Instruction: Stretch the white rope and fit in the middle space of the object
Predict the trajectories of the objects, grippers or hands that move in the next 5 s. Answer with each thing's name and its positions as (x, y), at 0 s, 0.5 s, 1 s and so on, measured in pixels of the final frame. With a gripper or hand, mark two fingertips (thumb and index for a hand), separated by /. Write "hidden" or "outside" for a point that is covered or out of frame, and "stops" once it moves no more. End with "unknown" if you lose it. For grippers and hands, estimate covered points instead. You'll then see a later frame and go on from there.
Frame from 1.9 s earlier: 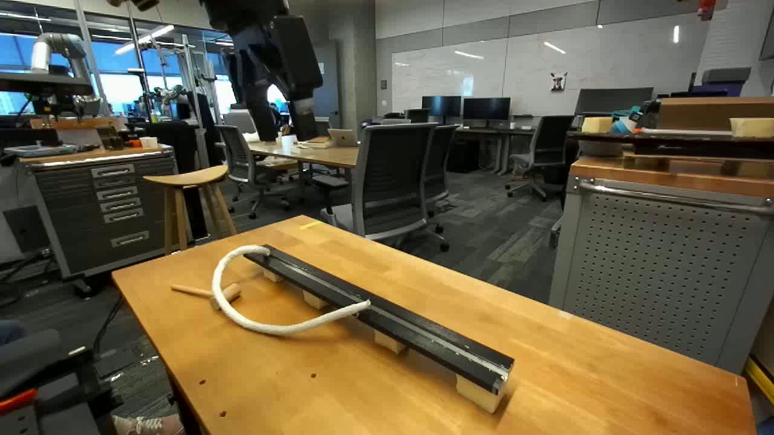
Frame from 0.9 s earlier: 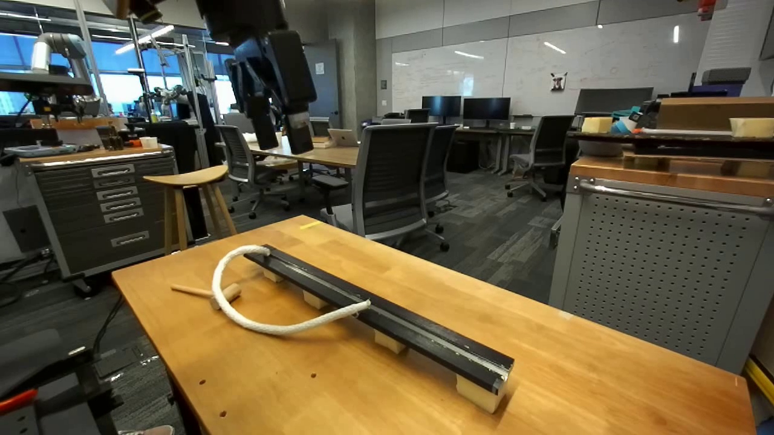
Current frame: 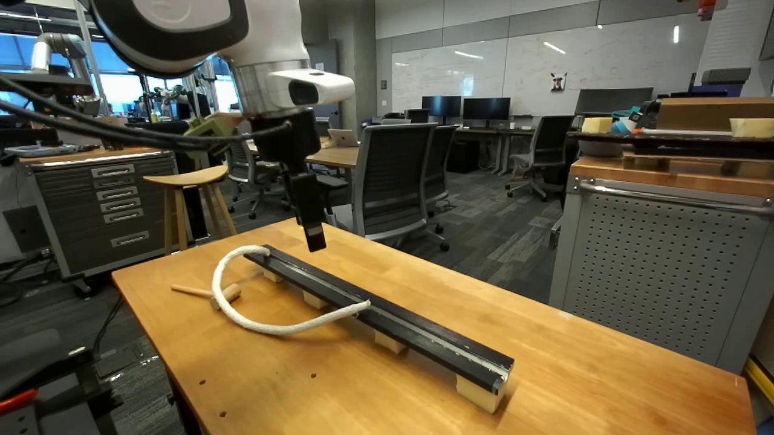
white rope: (273, 302) (273, 302) (273, 302) (273, 302) (273, 302) (274, 301) (275, 300) (269, 304) (282, 304) (310, 294) (342, 280)
gripper: (319, 248)/(306, 225) (340, 281)/(327, 253) (354, 300)/(340, 271) (354, 307)/(342, 277) (353, 318)/(341, 287) (356, 322)/(346, 297) (352, 316)/(349, 306) (344, 318)/(343, 314) (347, 310)/(345, 306) (402, 286)/(400, 282) (426, 267)/(424, 262)

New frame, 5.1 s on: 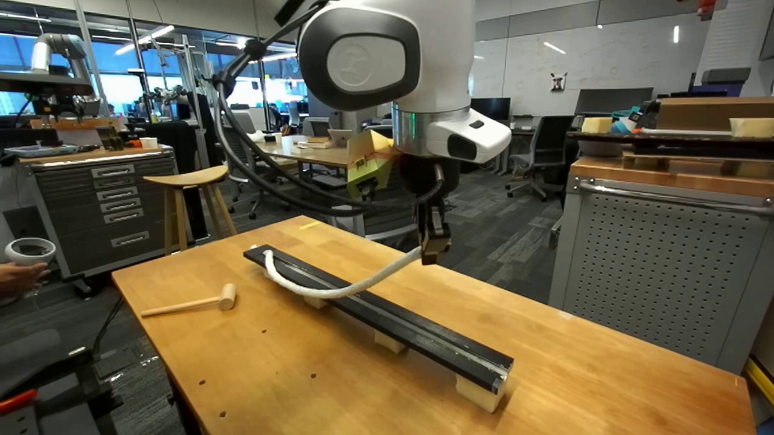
white rope: (346, 278) (363, 272) (369, 291) (378, 291) (373, 300) (371, 301) stops
human hand: (33, 265)/(48, 269) (31, 280)/(47, 283) (27, 291)/(41, 295) (23, 303)/(36, 306) (12, 313)/(22, 315) (16, 313)/(27, 316) (20, 314)/(33, 317) (23, 313)/(37, 316) (23, 306)/(37, 309) (23, 296)/(37, 299) (17, 249)/(27, 254)
gripper: (429, 264)/(427, 259) (452, 268)/(451, 263) (453, 297)/(452, 292) (472, 324)/(472, 319) (465, 338)/(466, 332) (467, 351)/(469, 345) (466, 366)/(468, 360) (469, 362)/(471, 357) (472, 363)/(477, 346) (472, 366)/(484, 326) (477, 314)/(479, 274)

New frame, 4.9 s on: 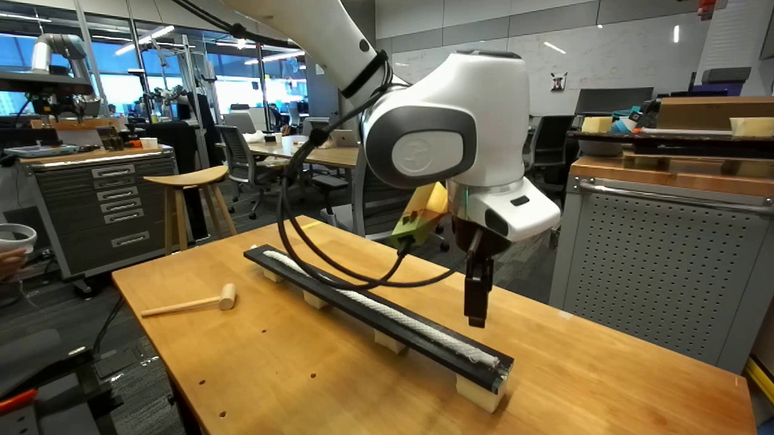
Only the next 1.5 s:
gripper: (477, 326)/(482, 285) (461, 242)/(447, 212) (404, 200)/(379, 181) (352, 173)/(318, 163)

